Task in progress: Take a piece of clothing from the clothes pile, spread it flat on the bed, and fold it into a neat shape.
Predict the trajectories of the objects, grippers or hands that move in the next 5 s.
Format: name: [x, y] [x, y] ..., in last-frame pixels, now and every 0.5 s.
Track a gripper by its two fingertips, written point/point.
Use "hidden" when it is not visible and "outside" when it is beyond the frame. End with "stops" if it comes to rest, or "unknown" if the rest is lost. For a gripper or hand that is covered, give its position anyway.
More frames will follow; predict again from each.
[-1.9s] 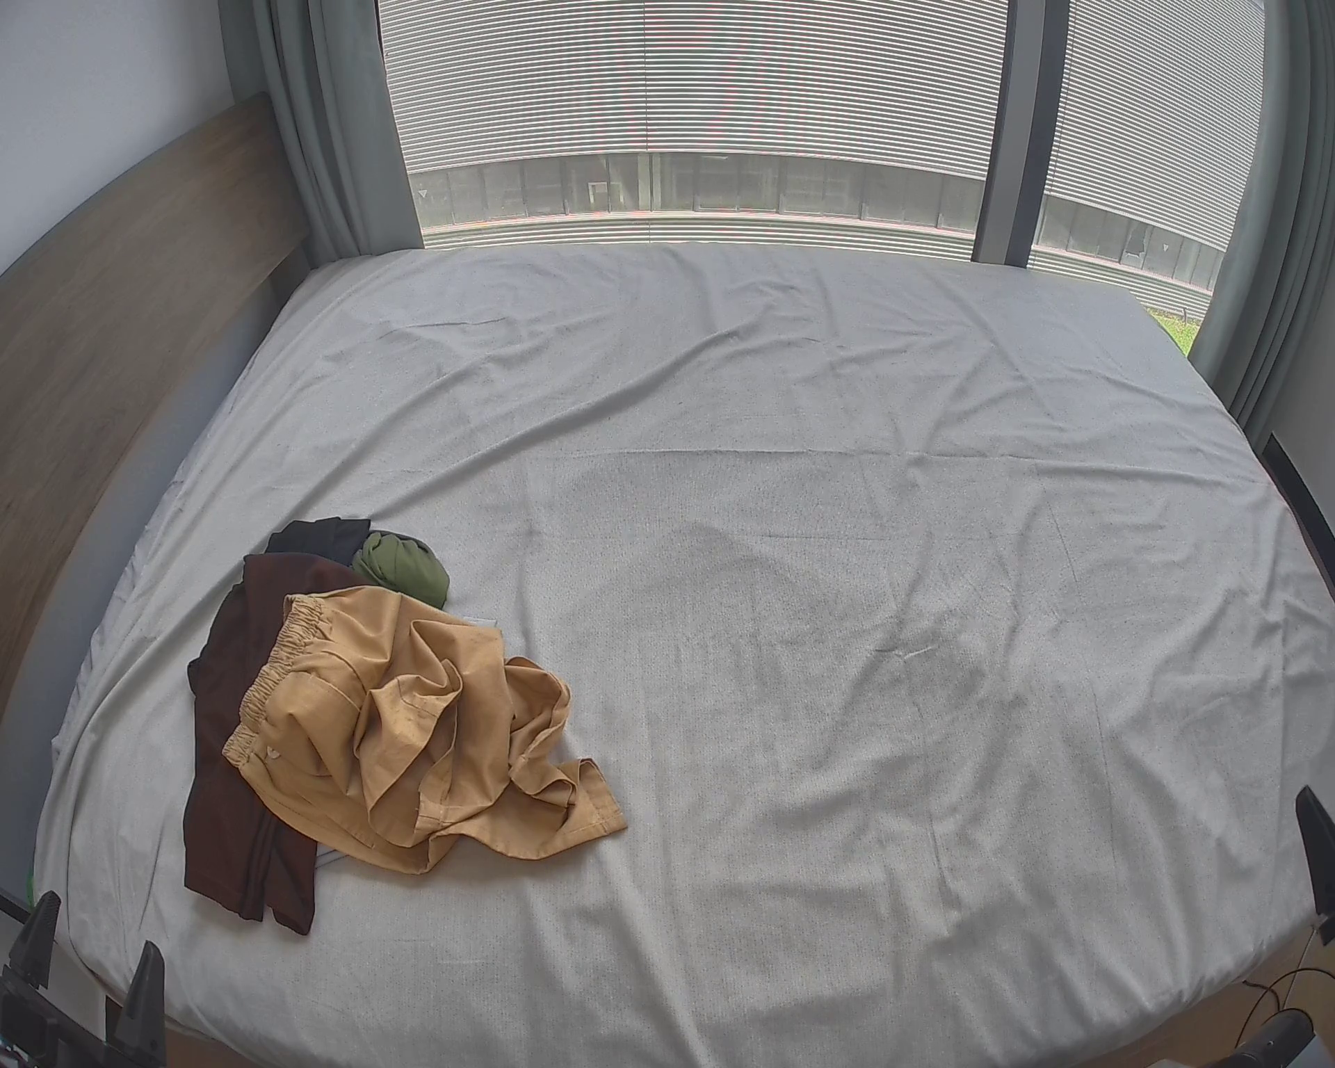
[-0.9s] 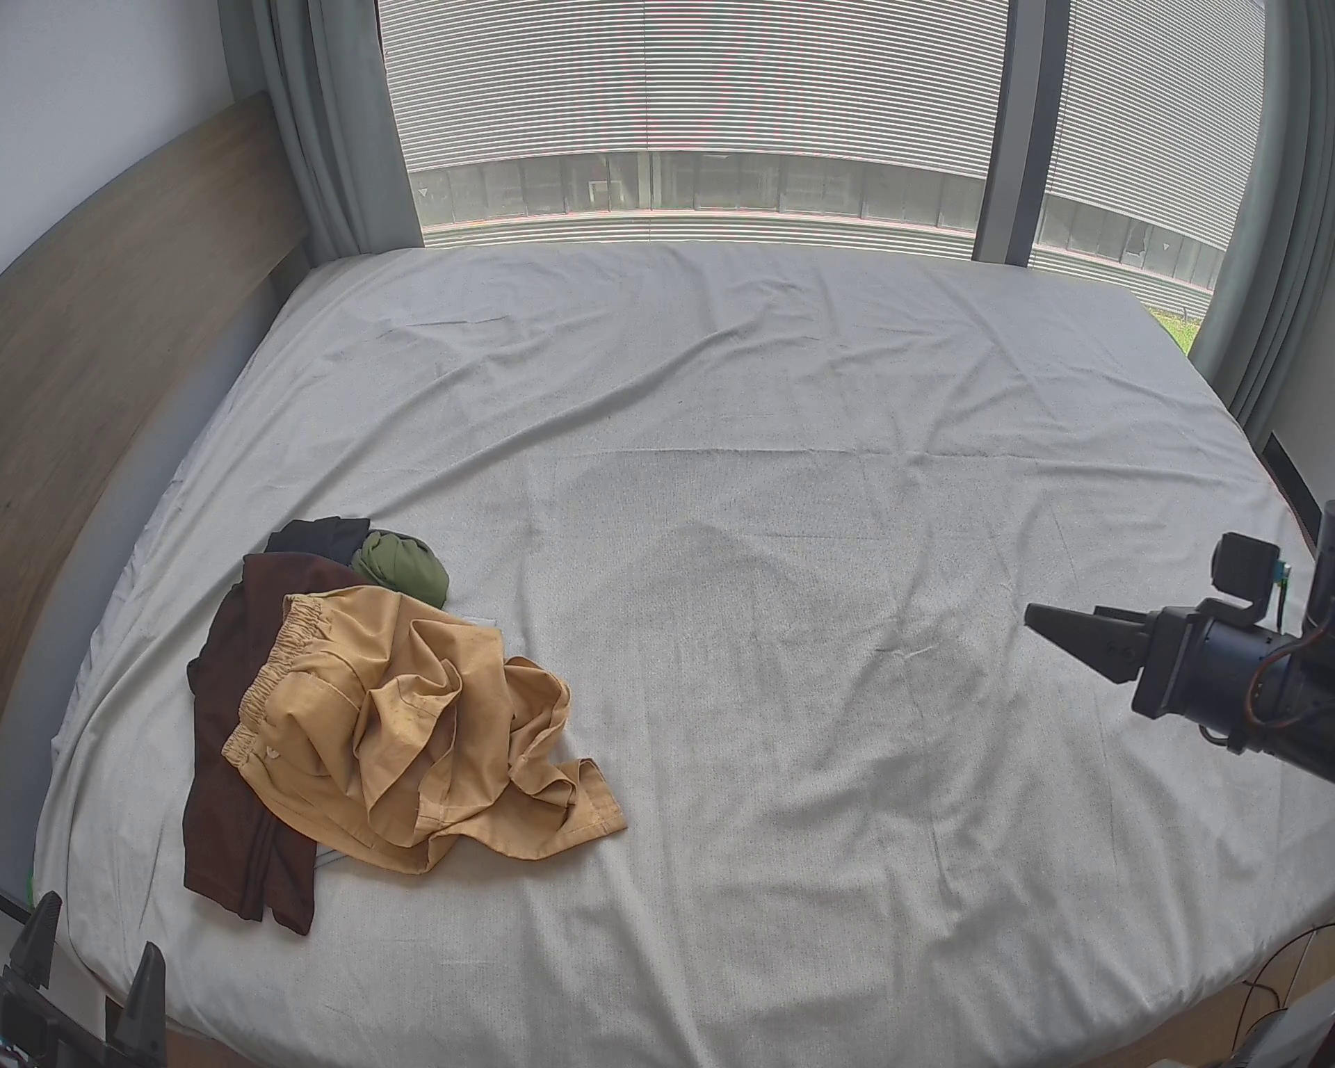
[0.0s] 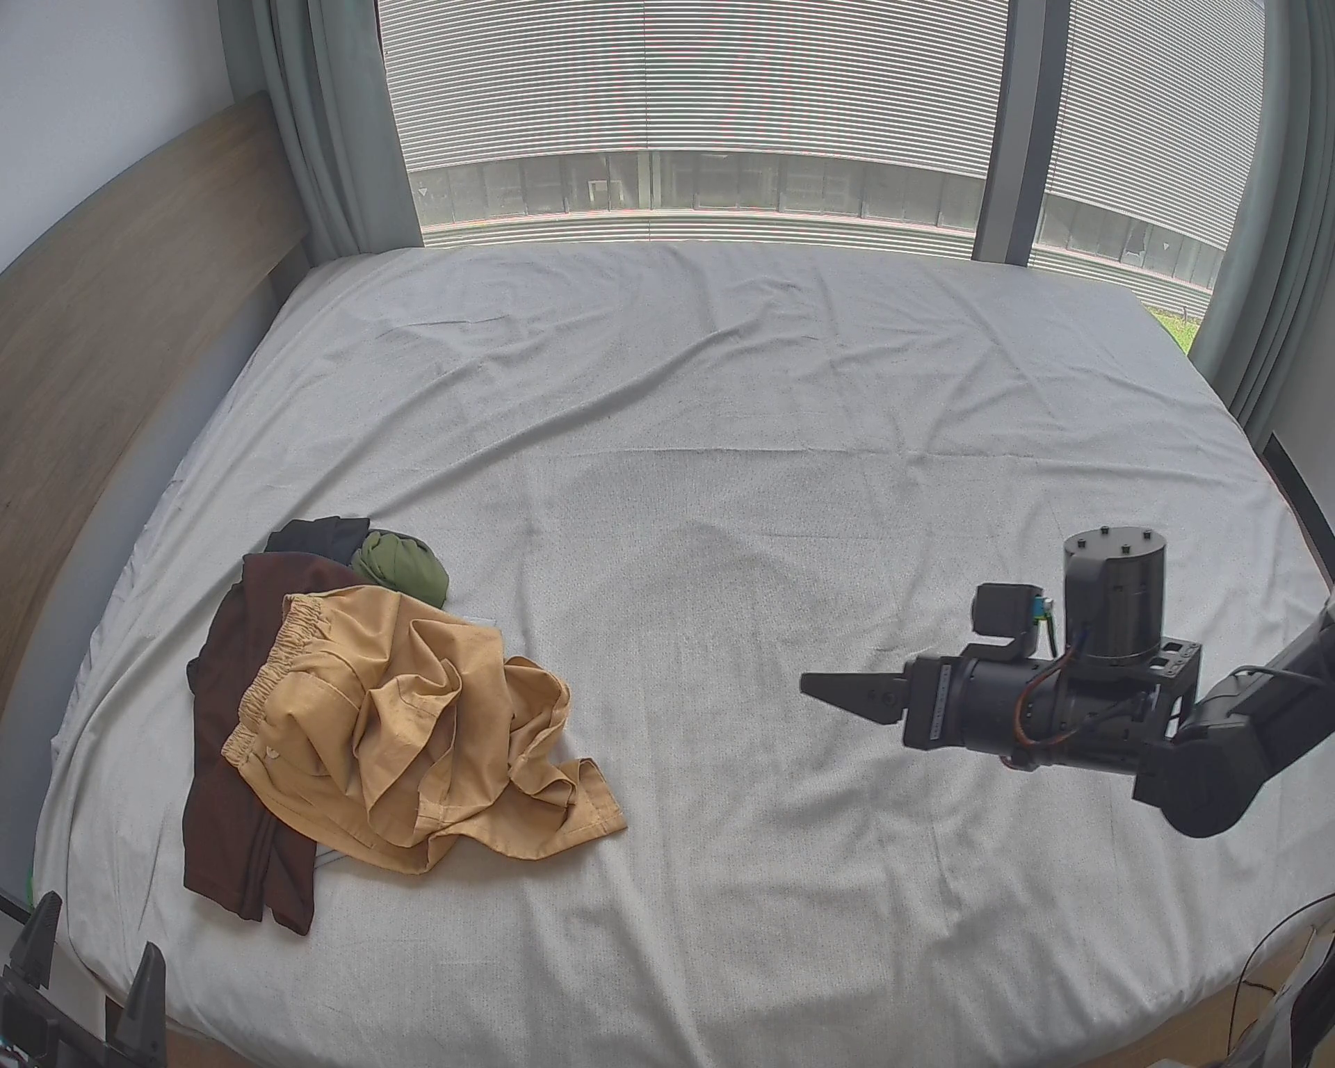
tan drawstring shorts: [409, 732] [409, 732] [409, 732] [409, 732] [409, 732] [409, 732] [408, 732] [409, 733] [426, 737] [471, 742] [502, 750]
robot's right gripper: [809, 672]/[888, 671] [699, 727]/[787, 719] [635, 764]/[724, 755] [594, 777]/[683, 776] [566, 779]/[656, 784] [542, 787]/[633, 798] [534, 794]/[617, 804] [577, 805]/[581, 806] [634, 814]/[639, 815] [712, 791]/[716, 791] [746, 797]/[750, 798]

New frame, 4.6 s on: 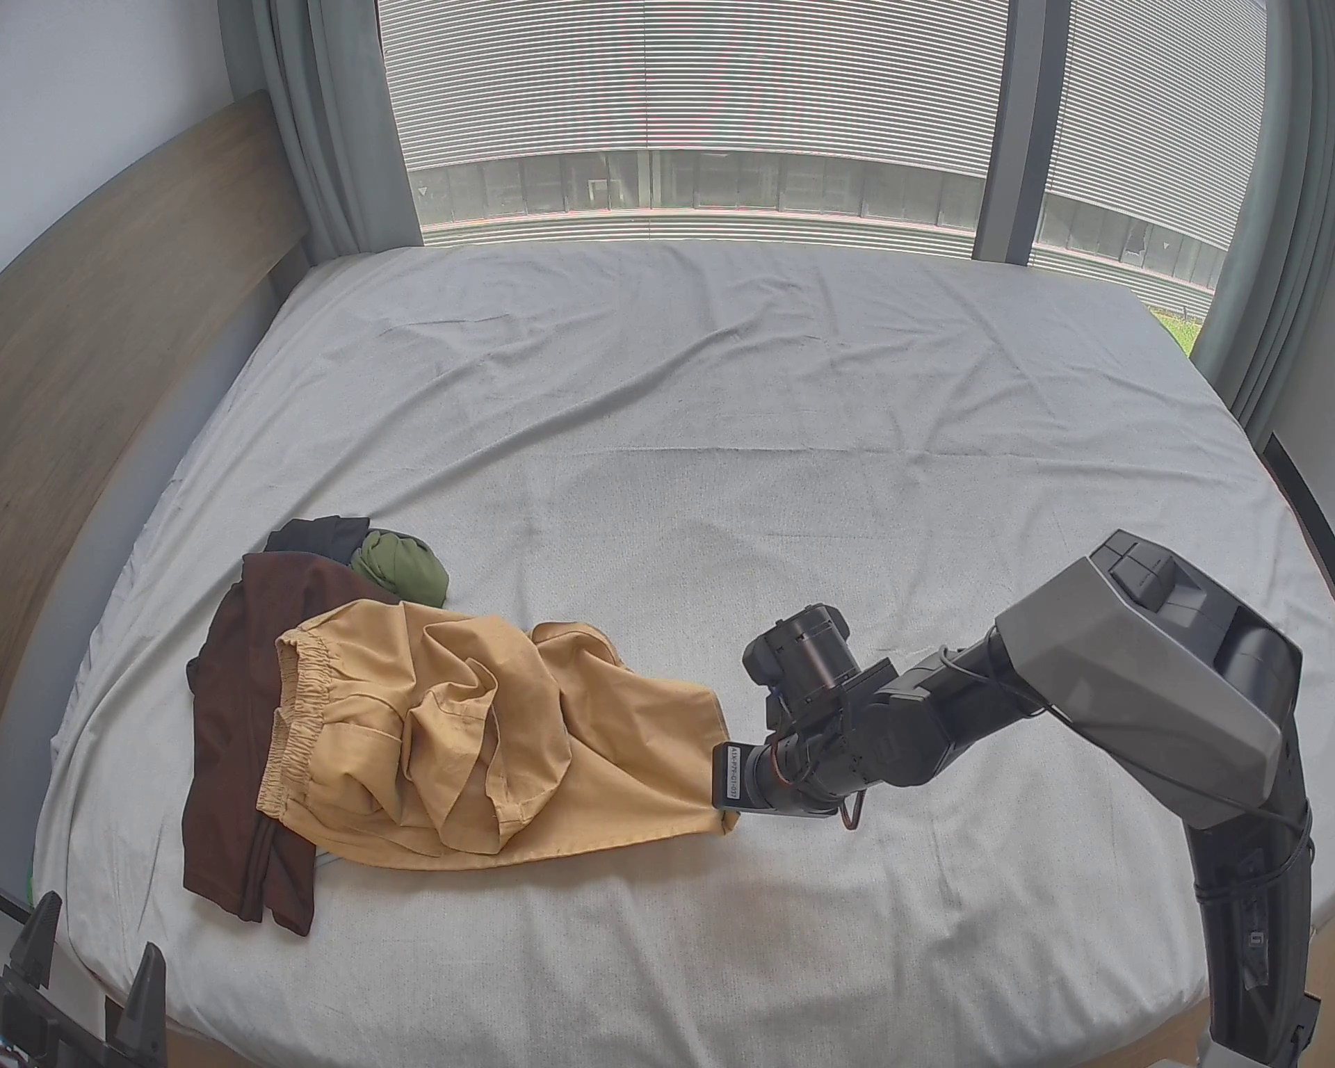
tan drawstring shorts: [480, 743] [512, 753] [564, 769] [620, 782] [659, 792] [678, 799] stops
robot's left gripper: [57, 893]/[151, 945] [57, 893]/[151, 945] [57, 893]/[151, 945] [57, 893]/[152, 945] [57, 893]/[152, 945] [57, 893]/[152, 946] [58, 893]/[153, 946] [56, 887]/[153, 946] outside/[17, 740] [241, 533]/[309, 539] [353, 664]/[431, 667]
robot's right gripper: [723, 793]/[727, 793] [757, 801]/[761, 801] [829, 805]/[833, 805] [886, 816]/[890, 817] [925, 834]/[929, 834] [942, 840]/[946, 840] [907, 815]/[985, 819] [848, 715]/[927, 715] [810, 686]/[881, 685] [795, 703]/[855, 695] [778, 743]/[838, 732]

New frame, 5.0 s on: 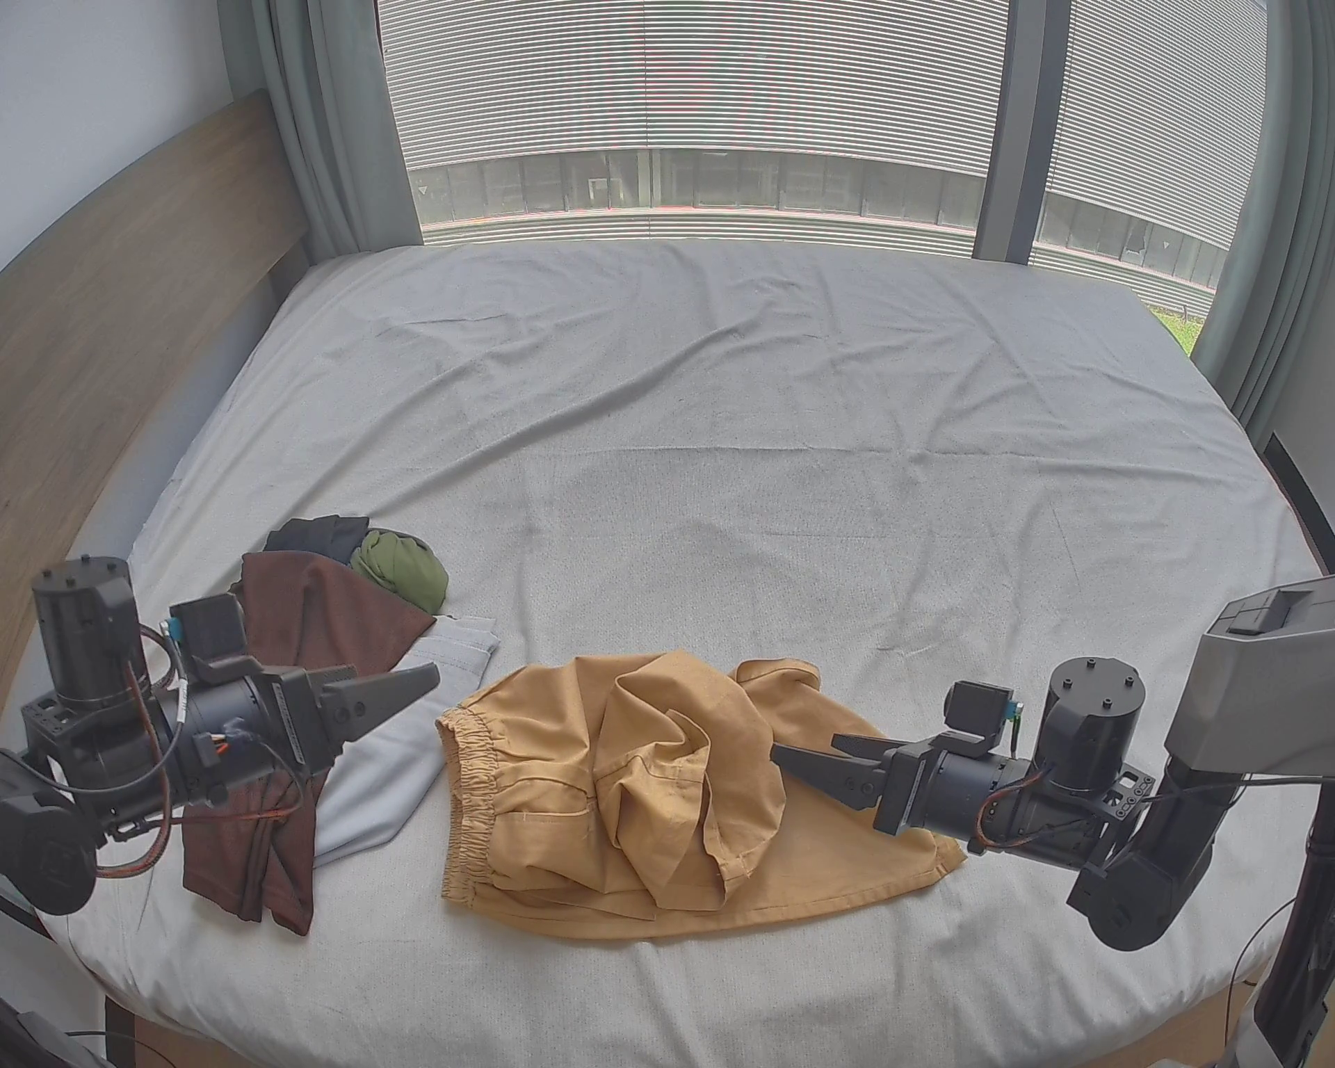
robot's left gripper: [353, 664]/[431, 667] [383, 721]/[457, 721] [407, 762]/[478, 754] [432, 765]/[499, 751] [469, 780]/[534, 759] [500, 792]/[565, 767] [528, 777]/[538, 773] [520, 733]/[523, 731] stops
robot's right gripper: [778, 743]/[838, 732] [774, 749]/[835, 737] [773, 754]/[834, 743] [773, 754]/[834, 743] [773, 754]/[834, 742] [773, 755]/[834, 743] [772, 755]/[833, 743] [742, 782]/[805, 766] [681, 807]/[747, 795] [637, 776]/[707, 771] [667, 775]/[673, 775]

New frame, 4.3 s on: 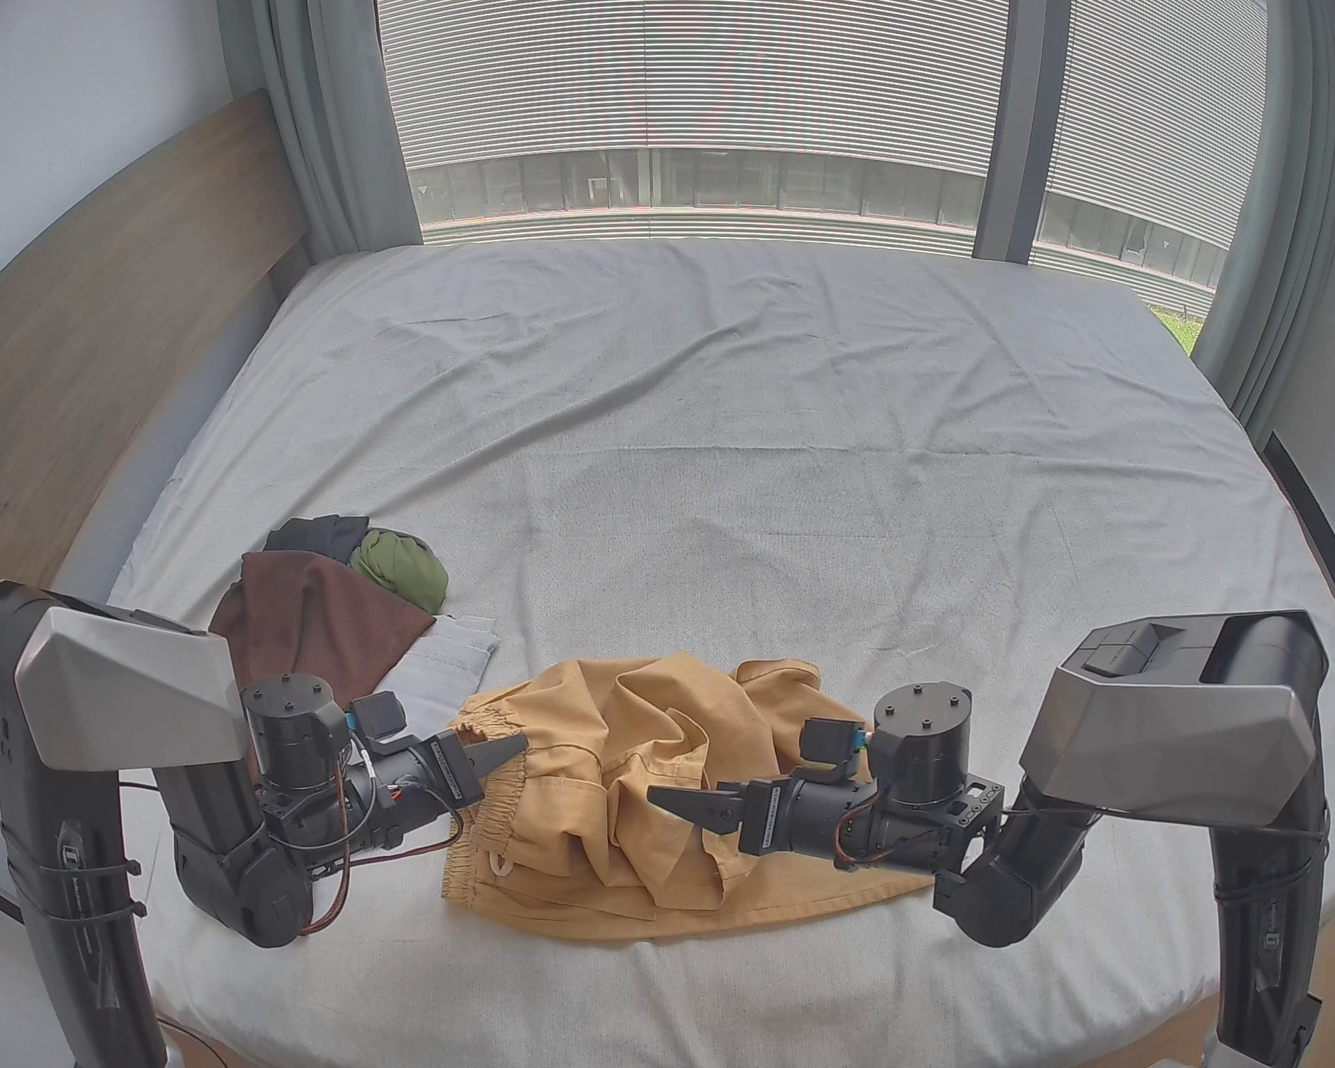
robot's left gripper: [520, 740]/[523, 739] [520, 740]/[523, 738] [520, 739]/[524, 738] [521, 744]/[524, 743] [523, 746]/[526, 744] [523, 746]/[526, 744] [524, 746]/[527, 745] [510, 753]/[541, 741] [501, 786]/[558, 765] [526, 777]/[529, 776] [522, 735]/[525, 734]
robot's right gripper: [653, 785]/[722, 779] [643, 772]/[693, 769] [682, 767]/[685, 767] [709, 750]/[712, 750] [645, 759]/[702, 760] [608, 752]/[668, 753] [628, 749]/[634, 749] [630, 749]/[634, 749] [633, 748]/[636, 748] [640, 750]/[643, 750] [695, 709]/[698, 709]

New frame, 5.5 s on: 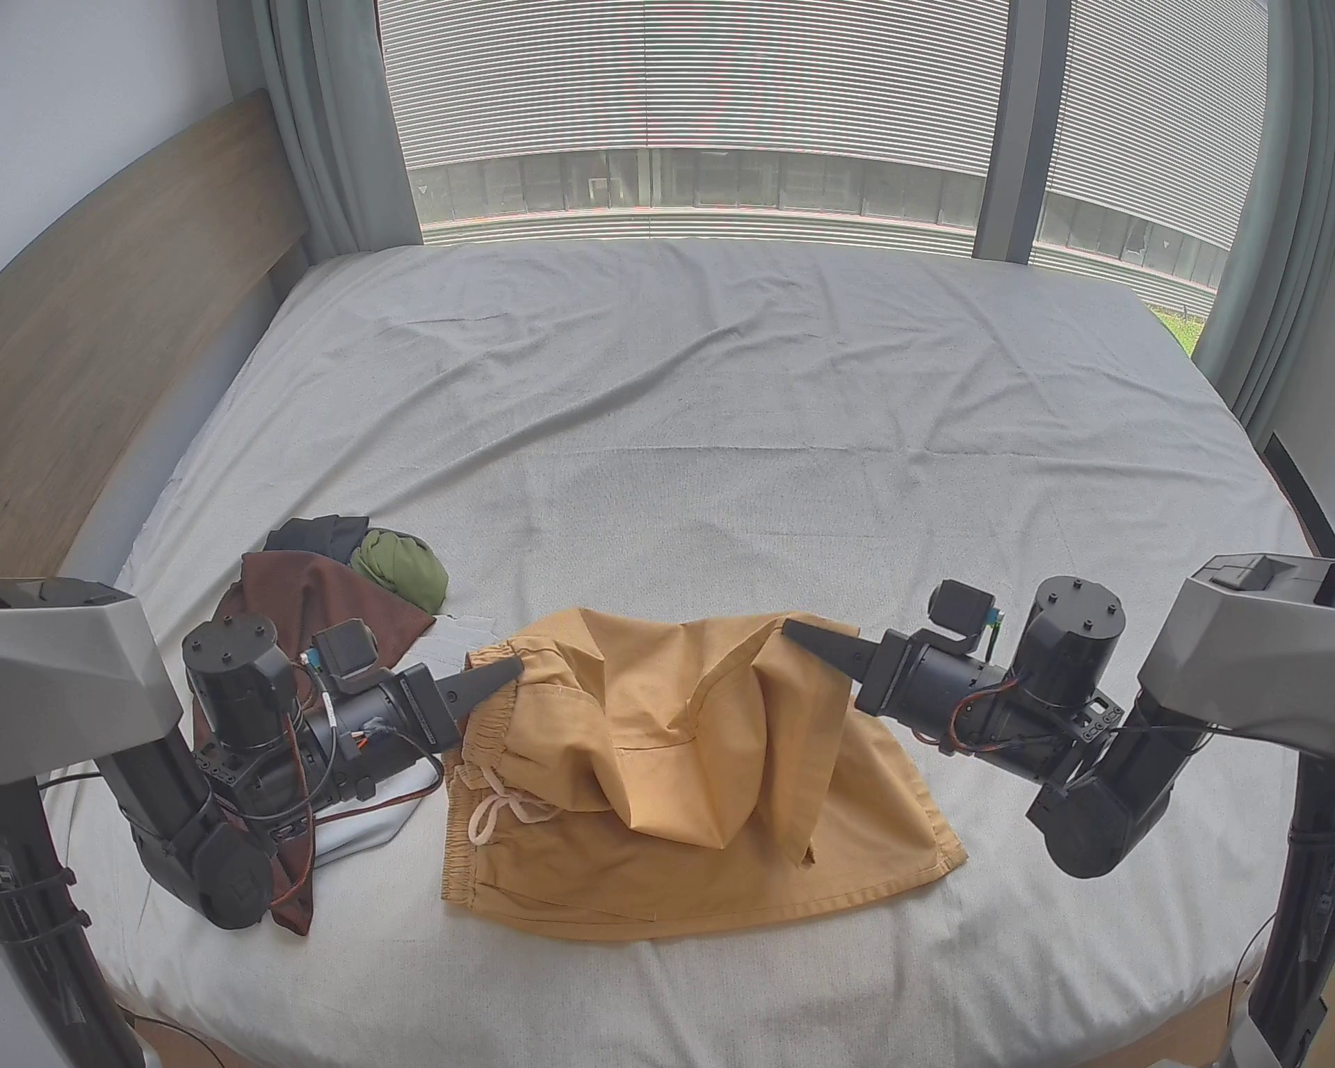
tan drawstring shorts: [682, 778] [686, 755] [689, 733] [690, 716] [692, 698] [697, 689] [700, 685] [702, 684] [702, 684] [695, 678] [687, 671]
robot's left gripper: [514, 664]/[517, 663] [490, 624]/[493, 623] [451, 588]/[454, 586] [435, 561]/[437, 559] [419, 539]/[421, 536] [406, 545]/[408, 543] [402, 548]/[405, 546] [404, 554]/[407, 552] [404, 553]/[406, 551] [399, 539]/[401, 538] [407, 512]/[410, 510]
robot's right gripper: [789, 620]/[791, 620] [854, 560]/[856, 561] [900, 527]/[902, 528] [936, 499]/[937, 500] [966, 478]/[967, 479] [986, 462]/[987, 464] [1001, 454]/[1002, 455] [1007, 451]/[1008, 452] [1011, 450]/[1012, 451] [990, 437]/[992, 438] [956, 428]/[958, 429]

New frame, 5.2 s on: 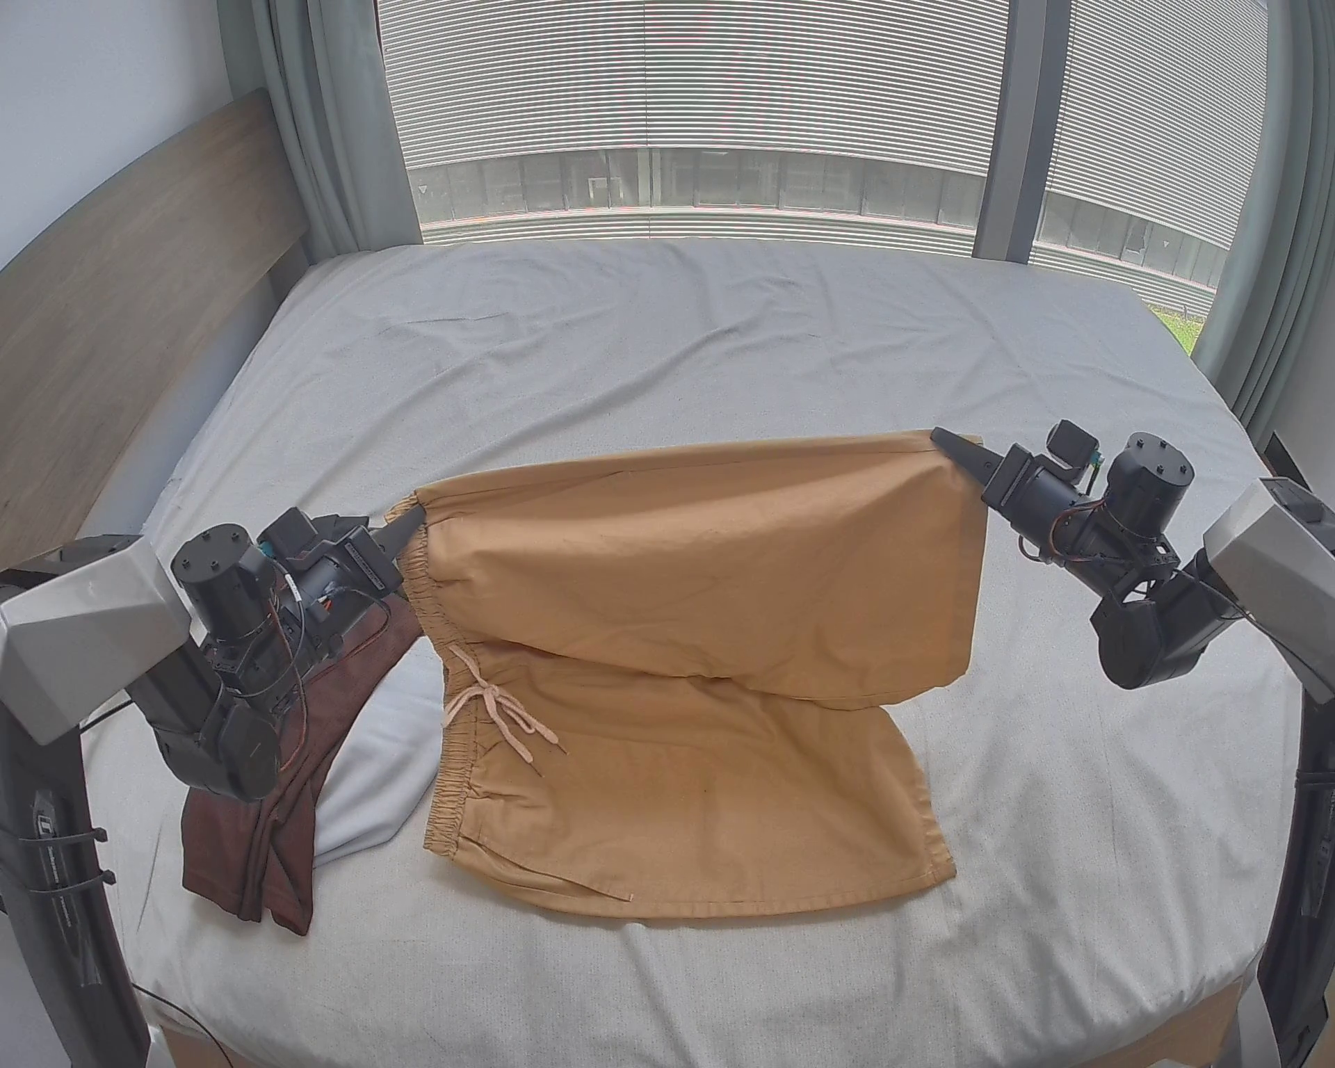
tan drawstring shorts: [684, 670] [682, 675] [682, 683] [680, 708] stops
robot's left gripper: [410, 513]/[413, 511] [419, 504]/[421, 502] [431, 515]/[433, 514] [423, 528]/[463, 491] [416, 552]/[458, 508] [425, 611]/[475, 576] stops
robot's right gripper: [944, 428]/[946, 430] [922, 447]/[923, 449] [910, 458]/[912, 459] [889, 444]/[920, 466] [898, 547]/[937, 570] [915, 665]/[959, 690] [884, 729]/[931, 752] [846, 746]/[892, 771] [851, 692]/[886, 718] [903, 641]/[933, 674] [909, 680]/[941, 717]

